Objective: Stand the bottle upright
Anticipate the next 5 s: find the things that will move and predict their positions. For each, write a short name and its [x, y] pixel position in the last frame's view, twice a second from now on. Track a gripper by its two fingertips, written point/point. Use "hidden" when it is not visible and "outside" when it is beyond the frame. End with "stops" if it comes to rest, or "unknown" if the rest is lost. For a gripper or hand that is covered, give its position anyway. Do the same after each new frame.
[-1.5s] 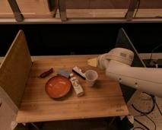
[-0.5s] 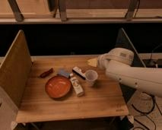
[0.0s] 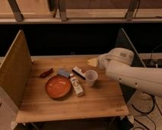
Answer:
robot's right gripper: [90, 62]/[109, 58] [90, 62]/[109, 58] [89, 62]/[109, 58] [77, 64]/[94, 58] [70, 67]/[87, 61] [73, 67]/[90, 61] [70, 71]/[86, 66] [65, 76]/[80, 71] [67, 76]/[81, 72] [67, 75]/[81, 71] [65, 77]/[78, 73]

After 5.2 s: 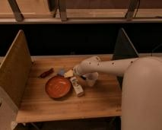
robot's right gripper: [65, 76]/[78, 73] [67, 76]/[80, 73] [67, 78]/[81, 76] [67, 79]/[81, 76] [67, 79]/[80, 77] [69, 78]/[82, 77] [70, 77]/[83, 77] [73, 77]/[87, 76] [69, 77]/[83, 76] [67, 78]/[82, 76] [69, 77]/[84, 77]

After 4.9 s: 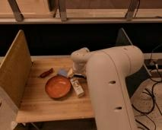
small white bottle: [77, 86] [77, 86] [77, 86] [77, 86] [75, 87] [78, 84] [82, 82] [84, 80] [83, 79] [82, 78] [78, 73]
robot's right gripper: [69, 78]/[84, 77] [69, 78]/[84, 78] [68, 78]/[82, 78] [69, 78]/[76, 78] [72, 77]/[73, 77] [74, 73]/[75, 73] [77, 70]/[78, 70] [78, 67]/[79, 66] [78, 66]/[79, 66] [77, 65]/[78, 65] [71, 61]/[72, 60]

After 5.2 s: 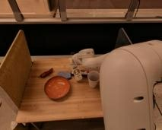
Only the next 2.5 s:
small white bottle: [77, 72] [78, 70] [77, 71] [77, 71] [76, 71] [72, 72]
robot's right gripper: [71, 60]/[71, 59] [71, 57]/[72, 57] [71, 59]/[71, 59] [69, 58]/[70, 58] [69, 58]/[70, 58] [64, 60]/[65, 60]

